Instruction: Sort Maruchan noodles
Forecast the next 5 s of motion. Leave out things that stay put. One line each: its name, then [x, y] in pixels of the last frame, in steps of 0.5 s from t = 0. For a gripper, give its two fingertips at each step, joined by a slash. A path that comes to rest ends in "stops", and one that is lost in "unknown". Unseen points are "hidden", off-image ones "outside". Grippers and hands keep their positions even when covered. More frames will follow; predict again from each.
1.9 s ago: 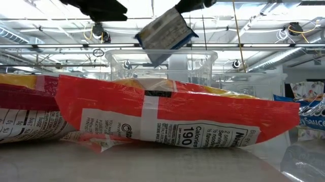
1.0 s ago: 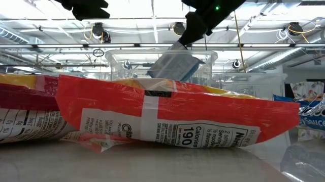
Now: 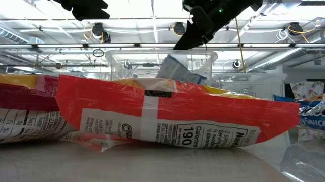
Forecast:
blue ramen packet: [178, 80] [168, 81] [164, 82] [164, 82] [164, 82] [164, 82] [164, 82] [164, 82] [164, 82] [164, 83] [166, 85]
robot's left gripper: [110, 17]/[107, 8] [107, 23]/[104, 15] [105, 26]/[102, 19] [82, 58]/[76, 51] [55, 103]/[42, 103] [55, 121]/[40, 125] [65, 117]/[45, 124] [65, 123]/[46, 130] [49, 126]/[46, 127] [55, 103]/[54, 103] [76, 57]/[76, 56]
robot's right gripper: [173, 49]/[174, 49] [168, 40]/[170, 43] [168, 39]/[170, 42] [183, 14]/[183, 19] [190, 9]/[190, 14] [195, 10]/[195, 15] [201, 0]/[199, 7] outside/[203, 3] outside/[204, 1] outside/[206, 4] outside/[206, 4]

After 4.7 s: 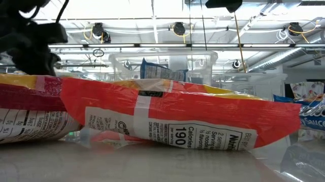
blue ramen packet: [165, 83] [166, 86] [168, 88] stops
clear plastic bin: [164, 87] [169, 88] [174, 89] [174, 89] [174, 89] [174, 89] [174, 89] [174, 89] [172, 89] [167, 89] [168, 89]
red ramen packet: hidden hidden [97, 51] [88, 67] [79, 83] hidden hidden hidden hidden hidden hidden
robot's left gripper: [59, 89]/[58, 89] [78, 45]/[78, 45] [81, 47]/[82, 47] [75, 57]/[75, 57] [80, 67]/[81, 68] [80, 71]/[83, 73] [88, 60]/[91, 60] [115, 55]/[118, 56] [121, 67]/[123, 69] [117, 57]/[118, 56] [109, 56]/[111, 56]
robot's right gripper: outside/[206, 4] outside/[206, 4] outside/[205, 5] outside/[205, 5] outside/[205, 5] outside/[206, 5] [207, 20]/[205, 27] [204, 35]/[204, 42] [203, 44]/[203, 50] [203, 46]/[203, 51] [205, 39]/[204, 45]

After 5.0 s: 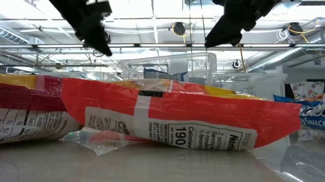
blue ramen packet: [166, 88] [166, 88] [166, 88] [166, 88] [168, 89] [168, 89] [170, 89] [177, 90] [178, 90] [176, 89] [164, 81]
clear plastic bin: [168, 89] [168, 89] [168, 89] [168, 89] [170, 89] [170, 89] [172, 90] [177, 90] [177, 90] [175, 90] [165, 82]
robot's left gripper: [109, 56]/[111, 56] [114, 65]/[115, 65] [117, 59]/[117, 57] [112, 63]/[115, 64] [121, 72]/[122, 72] [113, 53]/[114, 52] [115, 69]/[118, 70] [124, 67]/[125, 65] [118, 60]/[117, 57] [121, 69]/[122, 68] [115, 62]/[115, 60]
robot's right gripper: [205, 39]/[204, 45] [217, 52]/[216, 55] [217, 59]/[217, 59] [219, 60]/[219, 60] [218, 61]/[218, 61] [219, 62]/[219, 62] [220, 71]/[220, 71] [218, 80]/[218, 80] [230, 87]/[230, 87] [217, 76]/[217, 76] [207, 71]/[207, 71]

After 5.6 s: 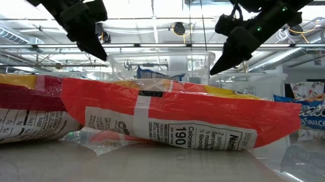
blue soy sauce ramen packet: [309, 113] [309, 113] [309, 113] [309, 113] [309, 113] [309, 113] [313, 118] [315, 108] [308, 109] [304, 115] [304, 115]
robot's left gripper: [106, 60]/[105, 58] [96, 50]/[94, 47] [91, 40]/[88, 36] [91, 39]/[87, 34] [90, 39]/[87, 34] [90, 39]/[87, 34] [92, 38]/[88, 33] [92, 37]/[89, 32] [93, 36]/[89, 31] [96, 33]/[92, 27] [96, 32]/[93, 27]
robot's right gripper: [209, 71]/[209, 71] [233, 54]/[233, 54] [241, 28]/[241, 28] [224, 29]/[223, 34] [247, 34]/[246, 55] [267, 72]/[262, 85] [293, 118]/[288, 127] [300, 120]/[299, 120] [229, 42]/[229, 42] [275, 44]/[273, 48] outside

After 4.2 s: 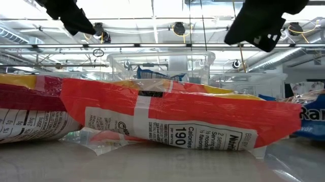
red and yellow ramen packet: [177, 113] [177, 113] [177, 113] [177, 113] [176, 114] [170, 114] [160, 115] stops
blue soy sauce ramen packet: [304, 115] [304, 115] [304, 115] [301, 111] [300, 113] [274, 95] [230, 59] [229, 25] [216, 11] [202, 26] [193, 28]
robot's left gripper: [95, 34]/[91, 29] [96, 32]/[93, 27] [96, 32]/[93, 27] [96, 33]/[93, 27] [96, 33]/[93, 27] [96, 33]/[93, 27] [98, 31]/[95, 25] [106, 31]/[103, 25] [133, 13]/[129, 6] [151, 14]/outside [162, 11]/outside
robot's right gripper: [226, 40]/[226, 40] outside/[313, 69] outside outside outside [276, 65]/[276, 65] [225, 8]/[225, 8] outside outside outside outside

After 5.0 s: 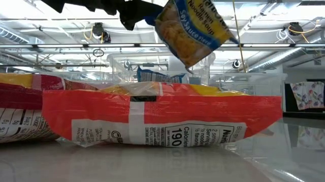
robot's left gripper: [162, 11]/outside [167, 5]/outside [171, 14]/outside [179, 19]/outside [180, 25]/[175, 8] [179, 27]/[176, 11] [176, 28]/[173, 13] [171, 28]/[168, 14] stops
robot's right gripper: outside outside outside outside outside [217, 27]/[217, 32] [245, 66]/[243, 72] [260, 92]/[256, 95] [261, 117]/[258, 119] [259, 122]/[258, 122] [247, 93]/[247, 93]

